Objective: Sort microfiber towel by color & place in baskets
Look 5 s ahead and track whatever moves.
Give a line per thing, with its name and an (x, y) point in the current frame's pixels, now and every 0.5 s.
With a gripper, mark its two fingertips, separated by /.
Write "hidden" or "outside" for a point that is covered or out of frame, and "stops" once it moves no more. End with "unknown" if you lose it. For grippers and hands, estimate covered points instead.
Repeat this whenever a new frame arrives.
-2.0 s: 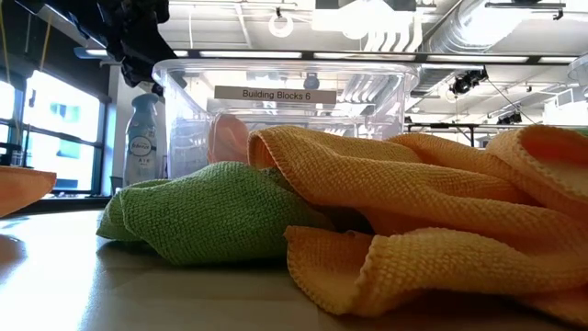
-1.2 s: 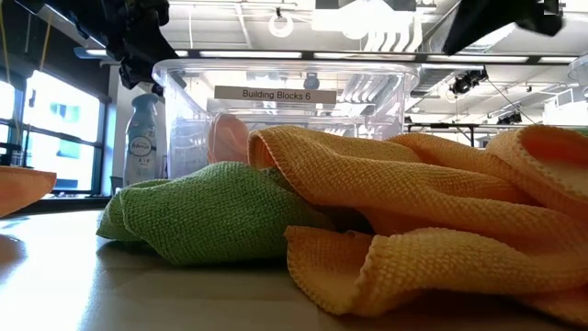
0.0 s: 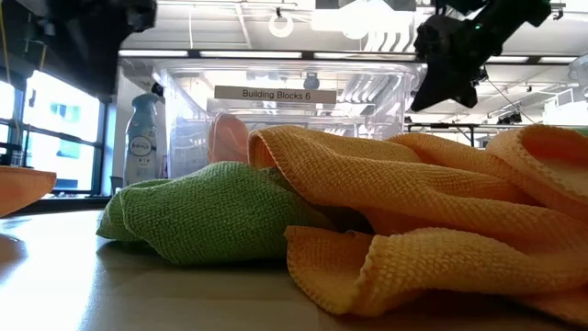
orange microfiber towel: (11, 190) (11, 190) (12, 193) (18, 145) (62, 116) (118, 107) (165, 74) (237, 35) (319, 29) (295, 60) (269, 98)
robot's left gripper: (97, 98)/(111, 95) outside/(8, 127) outside outside (70, 27)/(70, 27) outside outside outside outside outside (285, 58)/(285, 58)
robot's right gripper: (413, 108)/(413, 108) (420, 92)/(420, 92) stops

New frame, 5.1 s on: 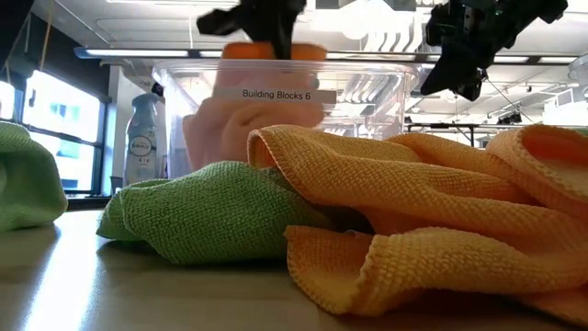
orange microfiber towel: (263, 109) (271, 121) stops
green microfiber towel: hidden hidden hidden hidden hidden hidden hidden hidden hidden (367, 115) (400, 78)
robot's left gripper: (283, 75)/(283, 75) (306, 116)/(311, 115) (298, 105)/(317, 97) (292, 62)/(308, 53) (284, 62)/(289, 58) (218, 58)/(218, 58) (196, 57)/(196, 57) (185, 75)/(185, 75) (184, 73)/(184, 73) (187, 69)/(187, 69) (192, 66)/(192, 66)
robot's right gripper: (423, 93)/(423, 93) (424, 94)/(424, 94) (424, 94)/(424, 94) (420, 95)/(420, 95) (396, 82)/(397, 84) (357, 111)/(360, 113) (349, 166)/(363, 169) (355, 206)/(373, 206) (364, 209)/(365, 209) (367, 102)/(368, 102) (405, 34)/(405, 34)

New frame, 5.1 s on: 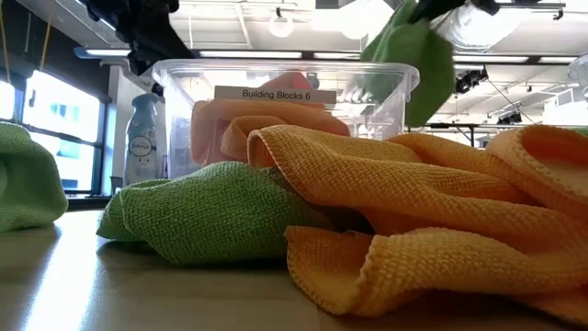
green microfiber towel: (408, 69) (497, 48) (547, 55) hidden hidden hidden hidden hidden hidden hidden hidden
robot's left gripper: (195, 63)/(195, 63) (224, 26)/(224, 26) (257, 26)/(257, 26) (259, 36)/(259, 36) (259, 35)/(259, 35) (259, 33)/(259, 33) (259, 33)/(259, 33) (259, 33)/(259, 33) (264, 33)/(264, 33) (233, 6)/(233, 6) (200, 6)/(200, 6)
robot's right gripper: (416, 23)/(416, 23) outside outside outside outside outside outside outside outside (468, 35)/(468, 35) (406, 71)/(406, 71)

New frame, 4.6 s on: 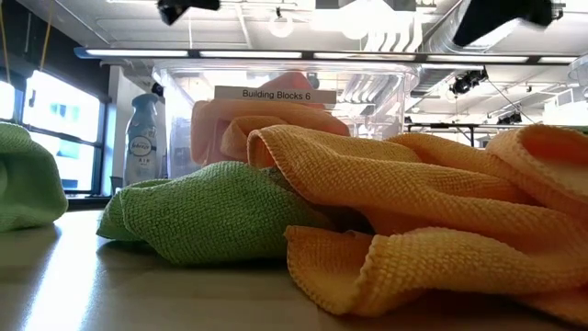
green microfiber towel: (18, 178) (18, 178) (18, 178) (18, 178) (17, 181) (14, 174) (15, 144) (16, 115) (78, 75) (164, 48) (244, 28)
robot's left gripper: (221, 6)/(221, 6) (197, 7)/(197, 7) (154, 32)/(154, 32) outside outside outside outside outside outside outside outside
robot's right gripper: (452, 48)/(452, 48) (405, 78)/(405, 78) (403, 85)/(403, 85) (405, 82)/(405, 82) (404, 83)/(404, 83) (404, 83)/(404, 83) (404, 83)/(404, 83) (404, 83)/(404, 83) (386, 52)/(386, 52) (349, 14)/(349, 14) outside

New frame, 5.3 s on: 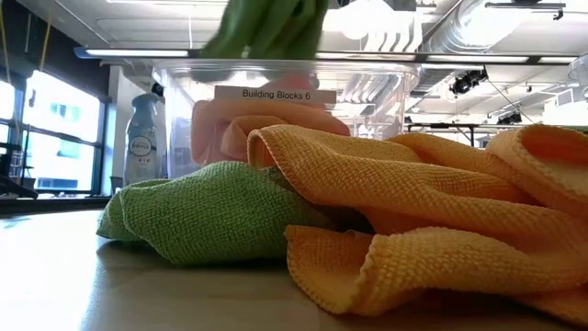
green microfiber towel: (266, 29) (266, 33) (369, 36) (510, 29) (570, 55) hidden hidden hidden hidden hidden hidden
robot's left gripper: outside outside outside outside (248, 10)/outside (236, 29)/(239, 17) (235, 24)/(238, 10) (243, 11)/outside (244, 10)/outside (242, 6)/outside outside

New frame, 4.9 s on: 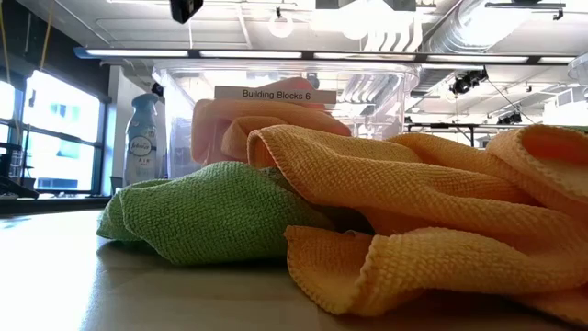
orange microfiber towel: (443, 217) (443, 217) (443, 217) (443, 217) (443, 217) (443, 217) (443, 217) (442, 124) (410, 54) (361, 27) (316, 44)
robot's left gripper: outside outside outside (218, 5)/outside (209, 17)/(205, 10) (202, 26)/(198, 19) (201, 27)/(197, 19) (200, 28)/(196, 21) (178, 47)/(174, 41) (152, 41)/(149, 33) (150, 39)/(147, 31)
robot's right gripper: outside outside outside outside (460, 91)/(453, 97) (420, 120)/(432, 131) (449, 155)/(450, 156) (452, 3)/(452, 3) outside outside outside

